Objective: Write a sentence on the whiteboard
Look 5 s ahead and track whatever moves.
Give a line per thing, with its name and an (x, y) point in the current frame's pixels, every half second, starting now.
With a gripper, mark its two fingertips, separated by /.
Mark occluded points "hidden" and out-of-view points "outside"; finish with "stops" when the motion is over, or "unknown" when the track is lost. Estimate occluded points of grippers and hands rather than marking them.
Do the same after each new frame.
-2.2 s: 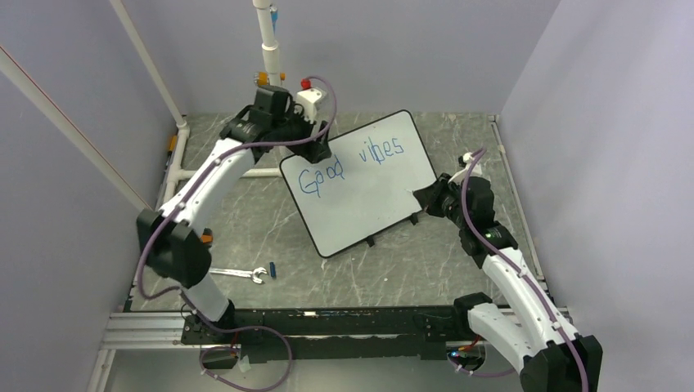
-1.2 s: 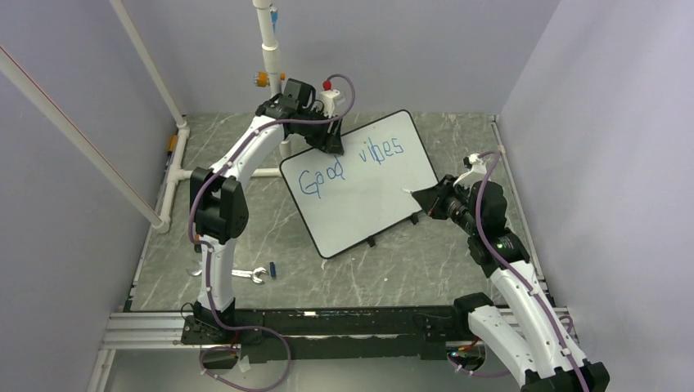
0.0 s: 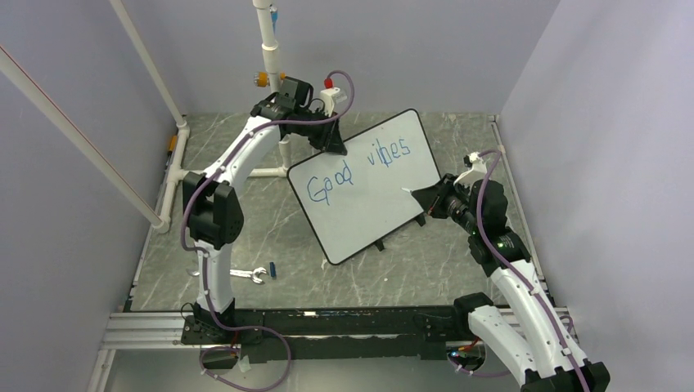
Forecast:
white marker pen: (418, 194) (418, 194) (418, 194) (410, 194) (392, 201) (384, 210) (369, 218) (355, 227) (345, 232) (338, 234) (345, 237)
robot's right gripper: (415, 192)/(417, 192) (416, 192)/(418, 192) (417, 191)/(419, 191) (408, 191)/(410, 191) (389, 198)/(391, 197) (386, 209)/(389, 208) (369, 213)/(372, 212) (348, 228)/(351, 226) (340, 225)/(343, 224) (332, 232)/(335, 230) (341, 234)/(344, 233)

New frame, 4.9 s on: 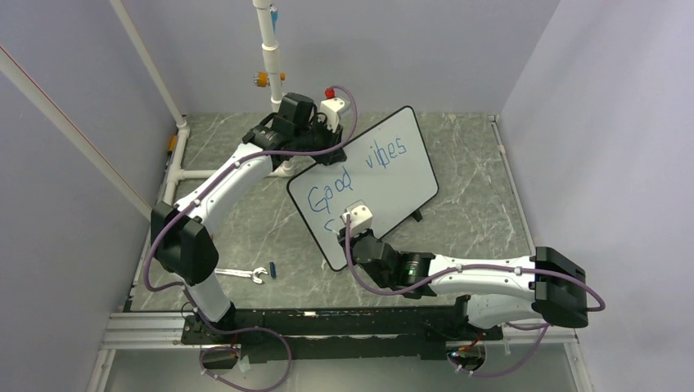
white marker pen: (344, 237) (353, 238) (354, 242) (341, 245) (350, 230) (354, 225) (356, 228) (358, 231) (362, 231) (358, 223) (360, 223)
robot's right gripper: (340, 235)/(342, 233) (350, 235)/(352, 233) (347, 241)/(350, 240) (333, 241)/(336, 240) (341, 225)/(344, 223) (349, 218)/(351, 217) (352, 224)/(355, 222) (354, 227)/(357, 226) (360, 229)/(362, 228) (357, 216)/(359, 214) (356, 215)/(359, 213)

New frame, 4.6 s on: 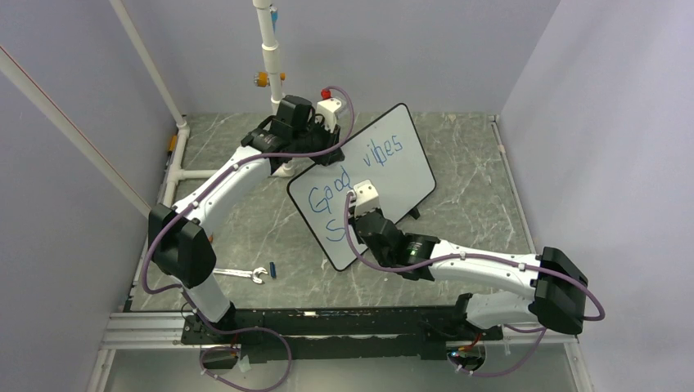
white marker pen: (357, 221) (360, 224) (364, 225) (370, 217) (368, 212) (368, 214) (371, 218) (370, 217) (368, 211) (368, 205) (373, 201)
robot's right gripper: (356, 214)/(358, 213) (358, 217)/(360, 216) (365, 224)/(367, 223) (370, 211)/(372, 210) (363, 206)/(366, 205) (362, 207)/(365, 206) (367, 216)/(370, 215) (368, 218)/(371, 217) (363, 204)/(366, 203) (364, 200)/(366, 199) (372, 197)/(375, 196)

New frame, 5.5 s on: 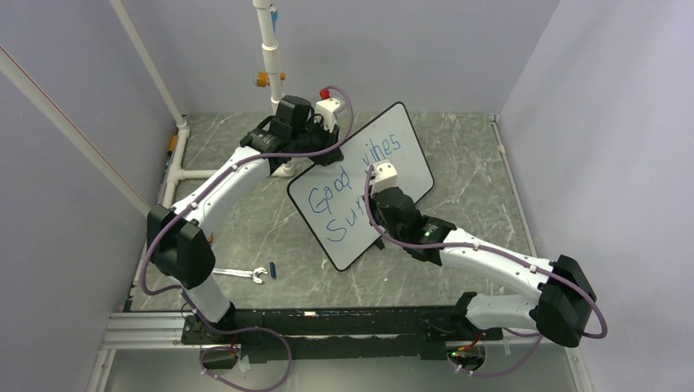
white marker pen: (371, 201) (372, 203) (373, 206) (370, 201) (367, 195) (371, 191) (378, 188) stops

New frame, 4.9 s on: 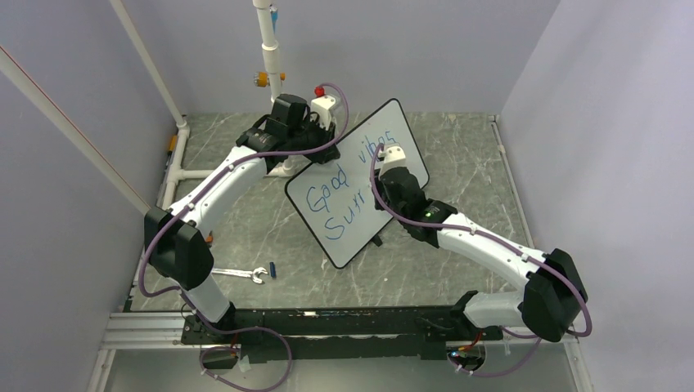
white marker pen: (378, 186) (379, 192) (379, 196) (375, 186) (375, 183) (376, 181) (378, 180) (380, 179) (378, 177) (379, 181) (379, 172)
robot's right gripper: (373, 188)/(376, 188) (372, 194)/(374, 193) (374, 197)/(377, 196) (374, 191)/(377, 191) (372, 188)/(375, 187) (371, 184)/(373, 183) (379, 182)/(382, 182) (379, 181)/(381, 180) (375, 179)/(378, 178) (380, 188)/(382, 187) (378, 171)/(381, 171)

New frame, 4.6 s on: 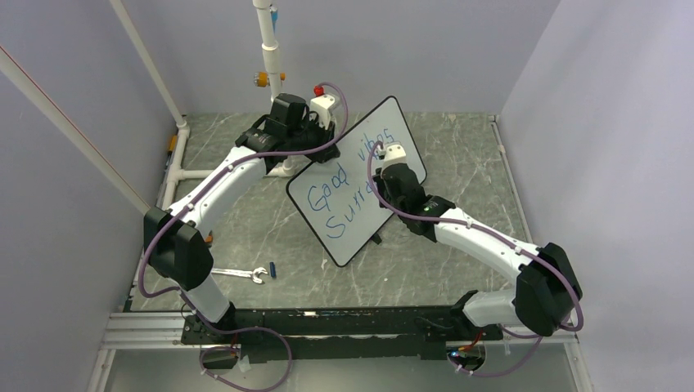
white marker pen: (380, 183) (378, 169) (380, 175) (384, 178) (384, 171) (383, 168) (384, 172) (385, 172) (385, 168) stops
robot's right gripper: (380, 187)/(383, 187) (378, 170)/(381, 170) (381, 182)/(384, 181) (386, 184)/(388, 184) (387, 172)/(390, 172) (384, 170)/(387, 170) (386, 178)/(389, 178) (386, 178)/(389, 178) (383, 170)/(386, 170) (386, 166)/(389, 166) (390, 174)/(392, 173)

